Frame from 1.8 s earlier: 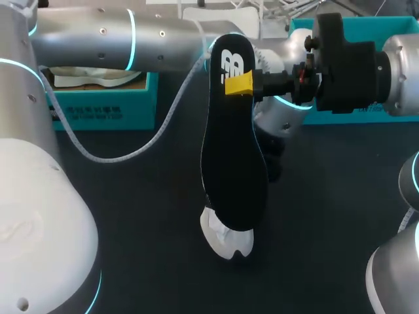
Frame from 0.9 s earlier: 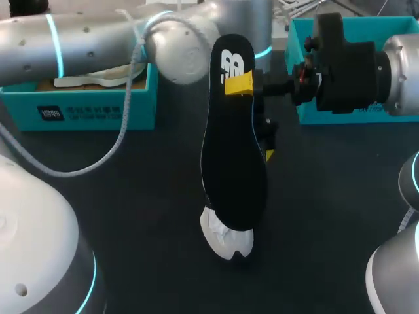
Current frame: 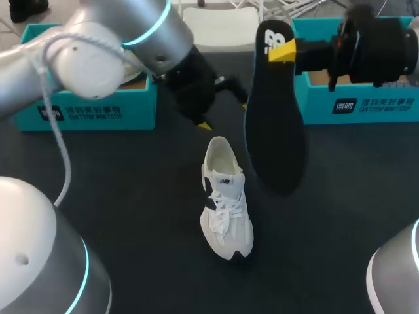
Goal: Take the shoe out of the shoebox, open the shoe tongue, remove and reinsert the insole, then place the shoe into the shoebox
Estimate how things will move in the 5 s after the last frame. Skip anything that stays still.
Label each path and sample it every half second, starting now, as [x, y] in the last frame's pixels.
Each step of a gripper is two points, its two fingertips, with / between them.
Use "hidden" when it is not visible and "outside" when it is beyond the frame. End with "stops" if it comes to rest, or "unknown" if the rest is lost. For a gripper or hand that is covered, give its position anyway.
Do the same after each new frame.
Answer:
black and blue insole: [275, 111] [273, 112] [272, 113] [267, 112] [262, 111] [254, 110] [238, 113] [224, 115] [214, 112] [205, 108] [196, 103]
robot's left gripper: [247, 114]/[214, 129] [229, 91]/[202, 114] [212, 87]/[196, 115] [207, 88]/[198, 118] [202, 89]/[197, 119] [212, 94]/[210, 123] [225, 91]/[222, 120] [234, 99]/[232, 117] [231, 106]/[230, 109] [214, 105]/[214, 107] [200, 100]/[200, 102]
robot's right gripper: [267, 62]/[267, 63] [278, 62]/[278, 63] [271, 67]/[271, 69] [272, 68]/[272, 69] [274, 72]/[274, 73] [248, 72]/[248, 73] [226, 78]/[226, 79] [219, 79]/[219, 81] [219, 79]/[219, 80] [226, 73]/[228, 97] [256, 72]/[255, 106]

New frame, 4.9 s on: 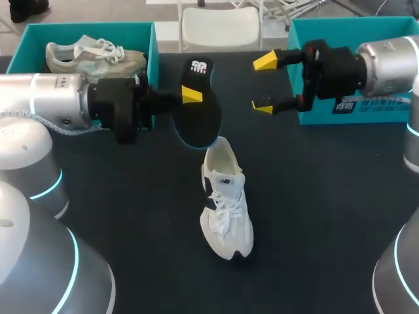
black and blue insole: [197, 105] [195, 107] [185, 108] [182, 98] [184, 87] [183, 88] [187, 100] [194, 110] [203, 114] stops
robot's left gripper: [202, 102]/[201, 104] [200, 101]/[200, 103] [190, 102]/[189, 106] [185, 100]/[185, 103] [188, 92]/[187, 94] [187, 89]/[186, 90] [187, 92]/[187, 92] [198, 100]/[198, 99] [206, 102]/[206, 100] stops
robot's right gripper: [253, 72]/[252, 106] [256, 72]/[255, 106] [256, 72]/[255, 106] [256, 72]/[255, 106] [256, 72]/[255, 106] [256, 72]/[255, 106] [256, 72]/[255, 106] [235, 77]/[247, 108] [211, 77]/[238, 110] [208, 79]/[241, 108] [195, 78]/[236, 95]

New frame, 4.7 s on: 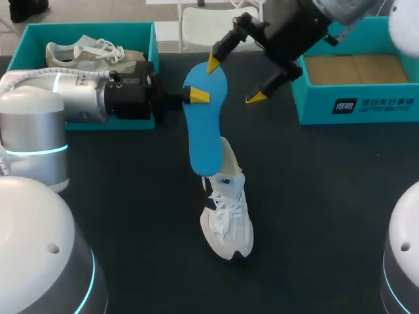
robot's right gripper: [208, 77]/[244, 102] [192, 80]/[236, 91] [185, 89]/[232, 92] [182, 91]/[229, 89] [181, 92]/[227, 89] [191, 88]/[237, 91] [212, 91]/[254, 95] [220, 94]/[254, 104] [230, 92]/[254, 109] [236, 99]/[251, 120] [242, 95]/[249, 117]

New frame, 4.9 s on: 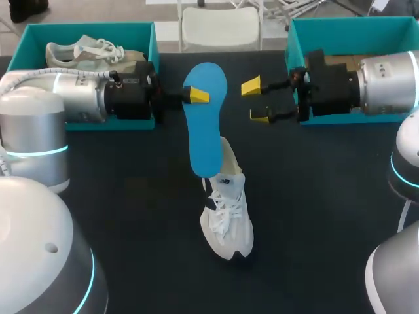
black and blue insole: [205, 116] [205, 116] [198, 102] [192, 82] [189, 75] [186, 78] [185, 81] [183, 85] [183, 87] [189, 90] [202, 95]
robot's left gripper: [209, 103]/[209, 101] [209, 103]/[209, 101] [202, 95]/[201, 94] [196, 84]/[195, 84] [193, 81]/[193, 83] [192, 84]/[192, 86] [189, 89]/[189, 92] [188, 86]/[188, 88] [188, 89]/[188, 91] [188, 90]/[188, 92] [204, 98]/[204, 99]
robot's right gripper: [242, 95]/[250, 117] [242, 97]/[248, 119] [242, 97]/[248, 119] [242, 97]/[248, 118] [242, 97]/[248, 119] [242, 97]/[249, 118] [242, 96]/[248, 118] [242, 96]/[248, 118] [242, 96]/[248, 118] [241, 97]/[247, 120] [225, 103]/[230, 125]

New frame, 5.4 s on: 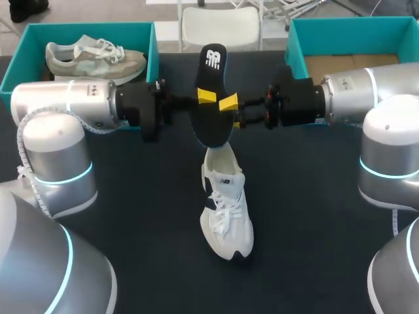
black and blue insole: [212, 99] [222, 98] [223, 98] [225, 98] [227, 96] [230, 82] [231, 72] [230, 68] [230, 68] [229, 71] [221, 78]
robot's left gripper: [215, 101]/[215, 103] [224, 100]/[225, 102] [227, 100]/[228, 102] [228, 100]/[228, 102] [218, 86]/[219, 106] [191, 80]/[190, 118] [173, 106]/[168, 144] [175, 105]/[169, 141] [175, 106]/[169, 141] [173, 114]/[167, 149] [176, 132]/[164, 166]
robot's right gripper: [219, 110]/[222, 123] [218, 111]/[219, 120] [217, 113]/[218, 118] [217, 115]/[217, 116] [218, 113]/[218, 114] [223, 108]/[223, 108] [222, 101]/[223, 101] [222, 101]/[222, 101] [222, 102]/[222, 101] [222, 102]/[222, 101] [214, 112]/[214, 112]

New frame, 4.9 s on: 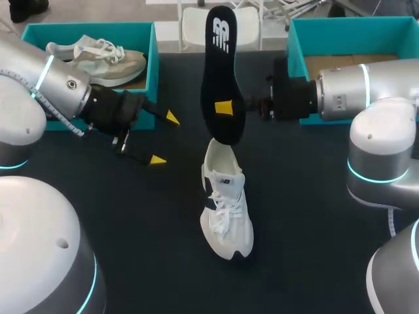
black and blue insole: [223, 78] [213, 79] [215, 89] [217, 99] [219, 109] [219, 117] [218, 134] [219, 140] [221, 141] [221, 151] [220, 159]
robot's left gripper: [176, 129]/[165, 162] [180, 146]/[170, 177] [191, 150]/[187, 181] [197, 151]/[194, 182] stops
robot's right gripper: [216, 111]/[216, 110] [208, 112]/[208, 111] [212, 124]/[212, 123] [212, 128]/[212, 127] [213, 137]/[213, 137] [213, 143]/[213, 143] [212, 162]/[212, 161] [213, 174]/[213, 173] [215, 160]/[216, 154] [218, 174]/[219, 173] [219, 171]/[220, 168]

